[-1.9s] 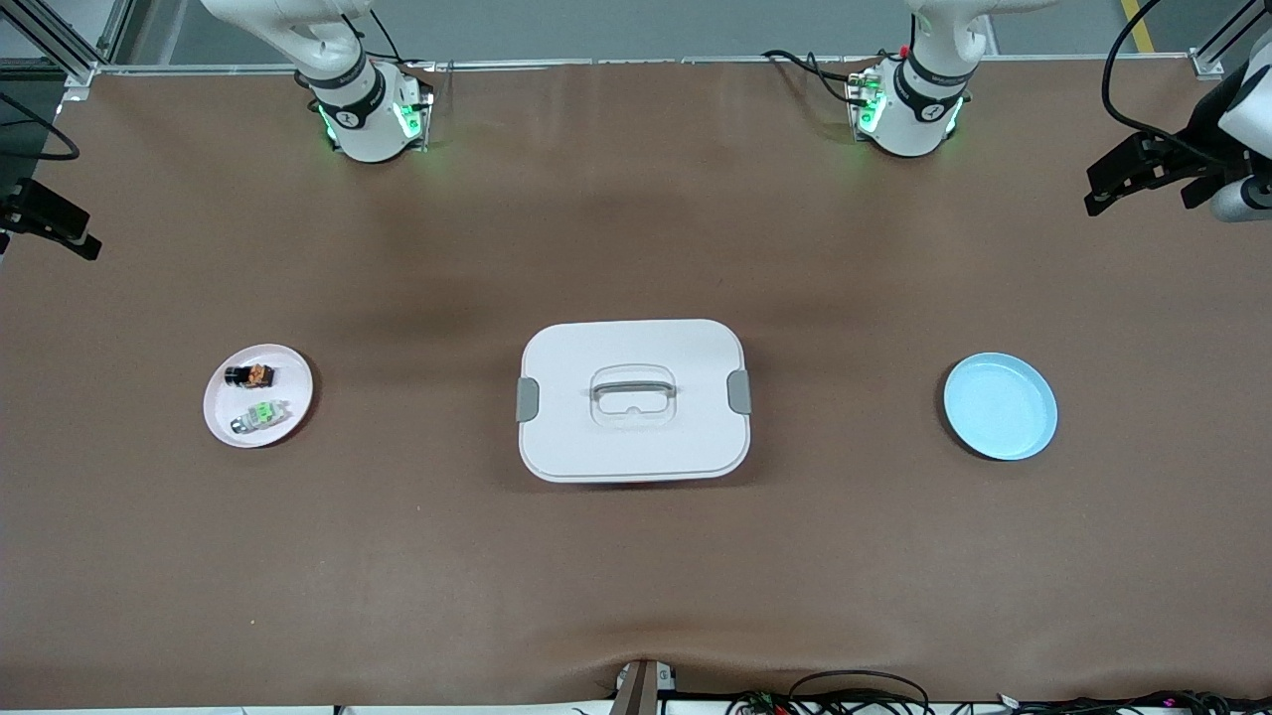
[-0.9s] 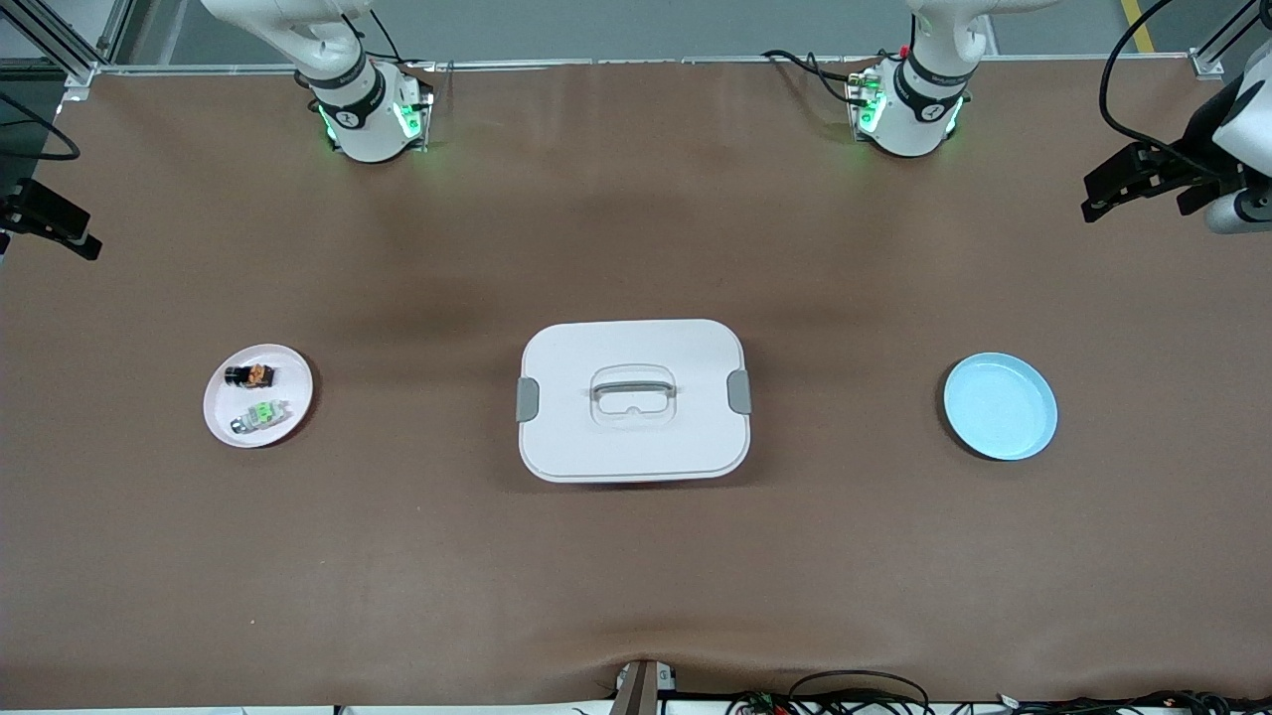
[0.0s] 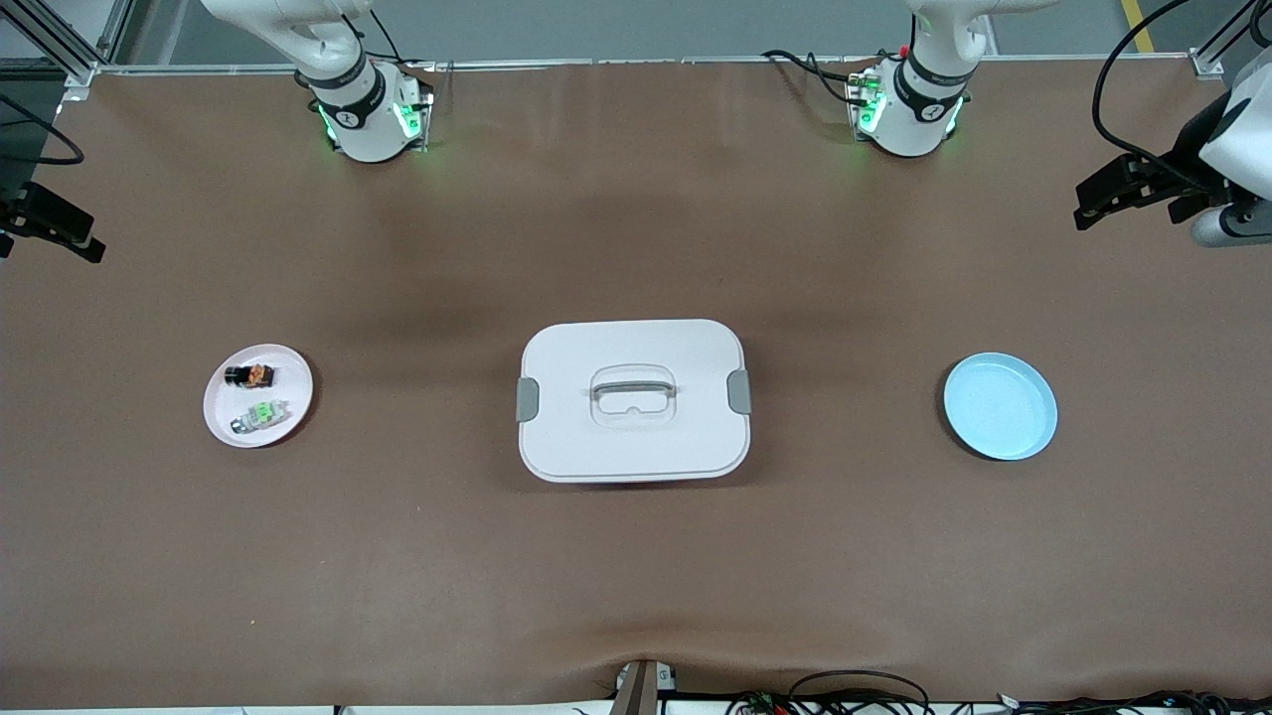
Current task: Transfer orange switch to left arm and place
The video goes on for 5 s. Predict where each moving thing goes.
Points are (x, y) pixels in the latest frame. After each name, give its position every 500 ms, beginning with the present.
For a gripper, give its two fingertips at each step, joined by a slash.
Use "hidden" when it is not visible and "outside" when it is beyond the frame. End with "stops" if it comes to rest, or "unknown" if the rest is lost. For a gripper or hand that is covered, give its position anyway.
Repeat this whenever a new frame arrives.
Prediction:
robot's left gripper: (1080, 223)/(1166, 217) (1079, 226)/(1164, 220) (1080, 227)/(1165, 221) (1080, 227)/(1165, 221) (1073, 228)/(1157, 222) (1060, 229)/(1143, 224) (1054, 237)/(1137, 232) (1047, 242)/(1128, 238) (1037, 260)/(1115, 256) (1042, 271)/(1120, 267) (1055, 287)/(1132, 281)
robot's right gripper: (13, 250)/(99, 255) (47, 285)/(126, 291) (93, 342)/(162, 347) (142, 348)/(203, 354) (171, 367)/(226, 371) (198, 372)/(249, 378) (207, 380)/(258, 382) (215, 377)/(266, 376) (224, 372)/(273, 370) (227, 375)/(276, 374) (235, 376)/(272, 374)

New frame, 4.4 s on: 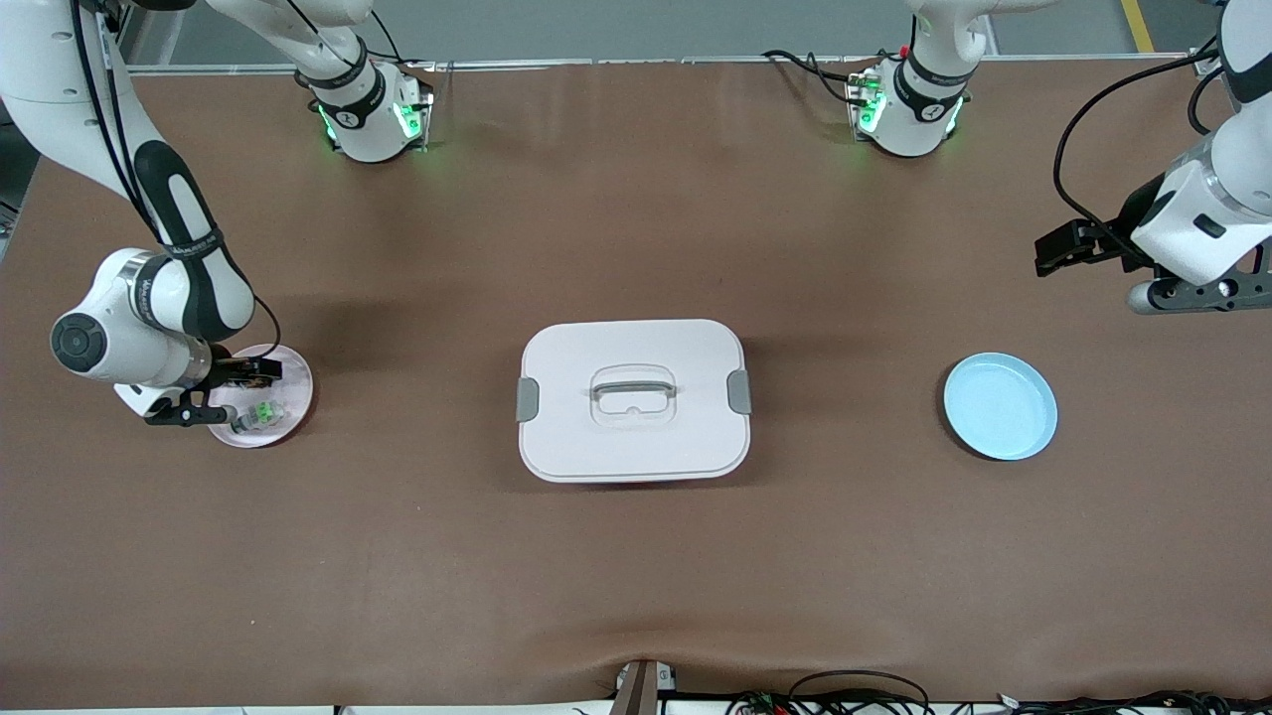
orange and black switch: (248, 375) (248, 375) (247, 373) (241, 353) (272, 320) (348, 296) (444, 268) (542, 255) (640, 247) (702, 249) (725, 256)
robot's left gripper: (1041, 269)/(1119, 265) (1052, 285)/(1130, 279) (1060, 292)/(1137, 285) (1058, 303)/(1134, 296) (1056, 313)/(1131, 306) (1052, 317)/(1127, 310) (1052, 317)/(1126, 310) (1051, 318)/(1125, 311) (1051, 318)/(1125, 311) (1043, 317)/(1117, 311) (957, 297)/(1020, 295)
robot's right gripper: (226, 375)/(275, 374) (235, 376)/(272, 374) (235, 375)/(272, 374) (227, 352)/(264, 352) (263, 311)/(295, 318) (341, 273)/(370, 295) (442, 237)/(464, 273) (545, 227)/(560, 269) (653, 216)/(658, 261) (722, 219)/(722, 266) (741, 231)/(739, 279)

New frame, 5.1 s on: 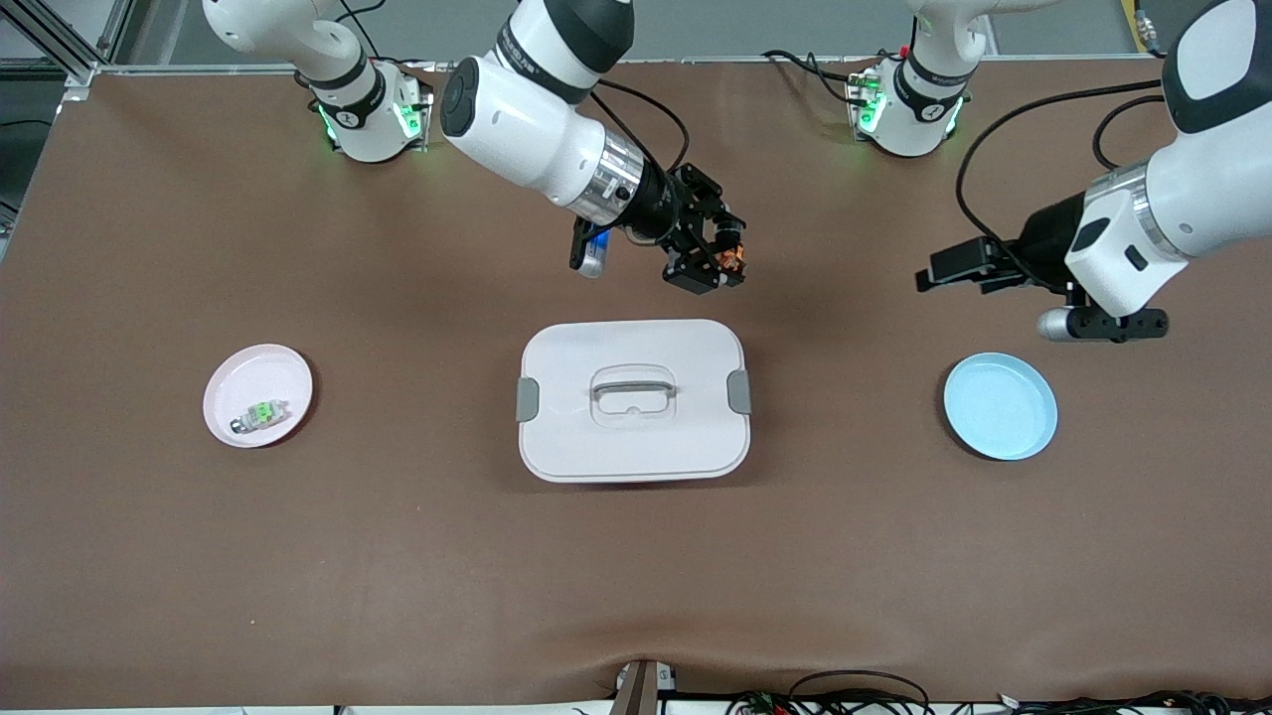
orange and black switch: (729, 258) (729, 258) (729, 258) (729, 258) (729, 258) (729, 258) (729, 258) (731, 262) (755, 281) (830, 309) (939, 330)
robot's left gripper: (924, 285)/(983, 287) (839, 277)/(888, 286) (758, 266)/(806, 278) (730, 249)/(774, 263) (719, 246)/(761, 264) (711, 251)/(743, 268) (707, 255)/(726, 265) (707, 255)/(726, 265) (732, 273)/(752, 283) (802, 306)/(823, 313) (918, 332)/(941, 336)
robot's right gripper: (742, 232)/(740, 280) (742, 232)/(740, 280) (742, 232)/(740, 280) (740, 233)/(739, 282) (741, 233)/(739, 281) (741, 232)/(739, 281) (741, 233)/(739, 281) (741, 233)/(739, 281) (739, 211)/(740, 276) (675, 186)/(688, 247) (571, 162)/(612, 211)

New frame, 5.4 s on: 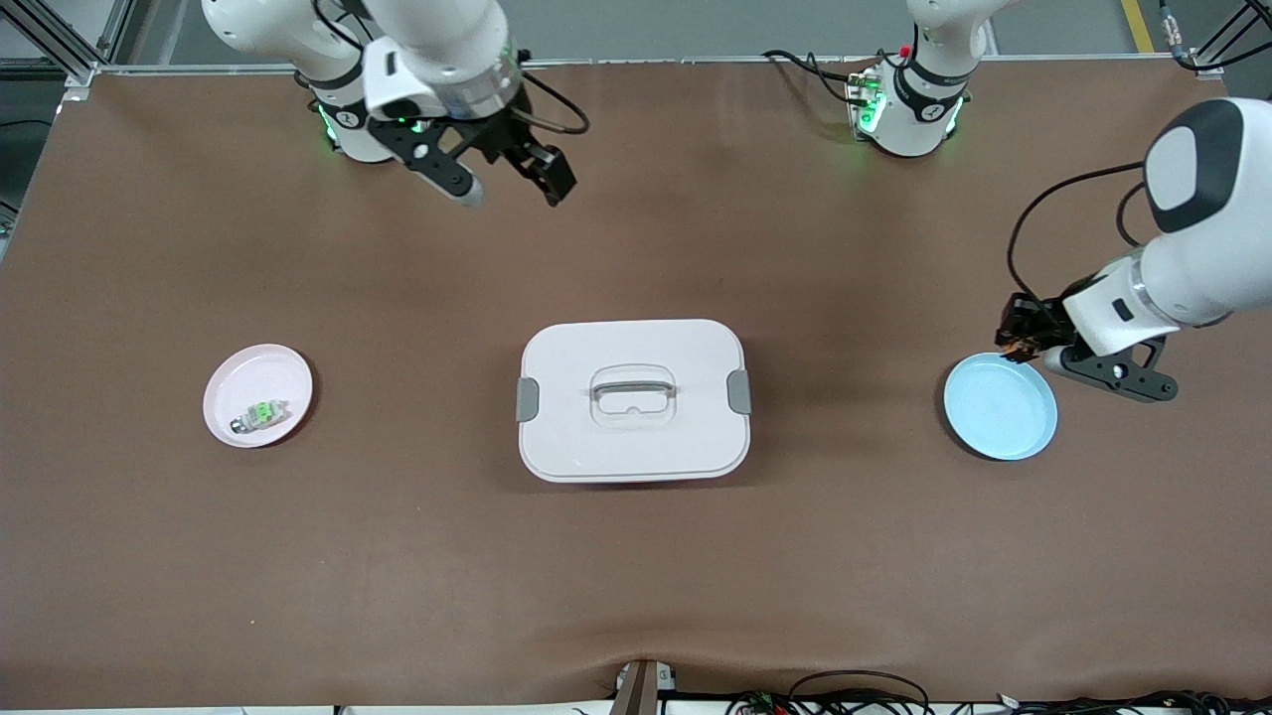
orange and black switch: (1018, 346) (1067, 360) (1045, 389) (1018, 403) (1002, 405) stops
robot's left gripper: (1001, 339)/(1024, 347) (1051, 347)/(1071, 362) (1033, 380)/(1046, 398) (1012, 395)/(1022, 414) (991, 397)/(997, 417) (984, 397)/(988, 416) (992, 397)/(997, 418) (1001, 381)/(1022, 432) (986, 372)/(1034, 418) (976, 371)/(1046, 387) (996, 372)/(1072, 368)
robot's right gripper: (495, 159)/(553, 197) (357, 169)/(428, 194) (232, 189)/(311, 203) (169, 215)/(247, 224) (144, 251)/(220, 257) (127, 266)/(202, 273) (124, 289)/(198, 296) (117, 302)/(191, 306) (110, 303)/(185, 306) (80, 295)/(157, 299) (70, 292)/(146, 298)

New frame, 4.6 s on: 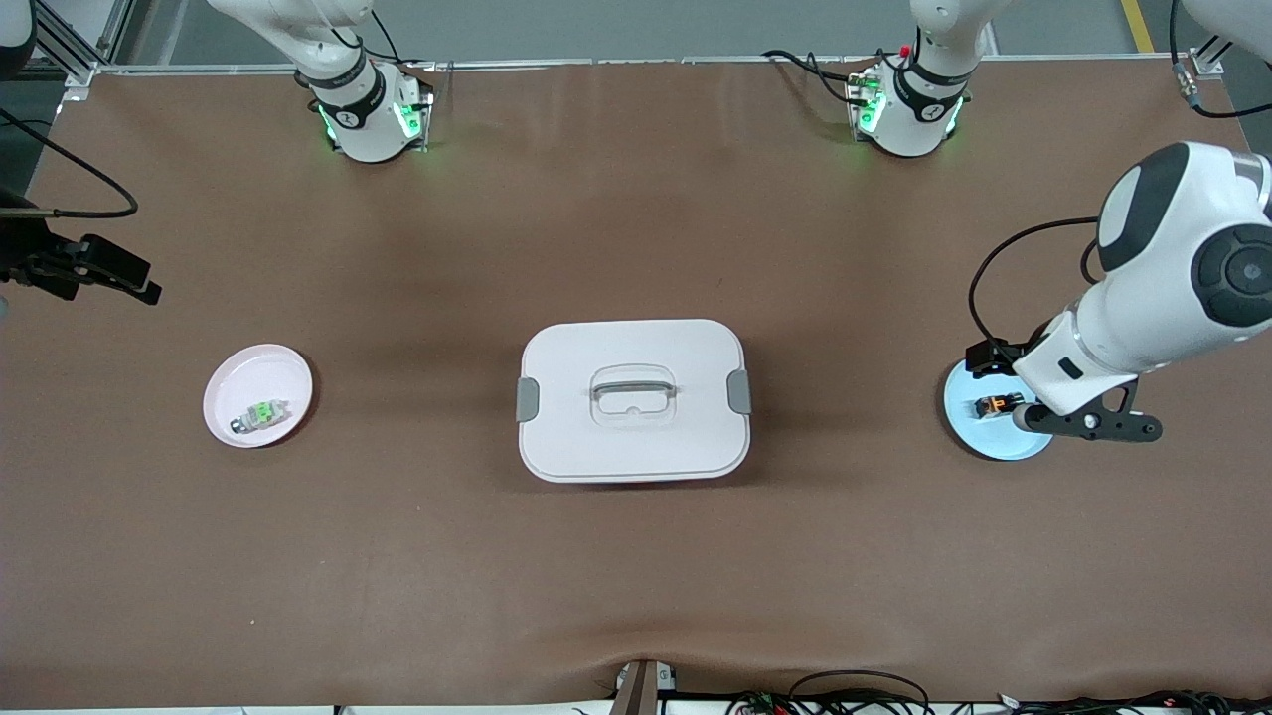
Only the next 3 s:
robot's left gripper: (978, 371)/(1051, 377) (1025, 377)/(1102, 368) (1100, 371)/(1180, 358) (1104, 326)/(1189, 314) (1058, 272)/(1143, 260) (1041, 224)/(1127, 216) (1048, 207)/(1134, 202)
robot's right gripper: (79, 293)/(155, 297) (67, 292)/(143, 297) (54, 291)/(131, 298) stops

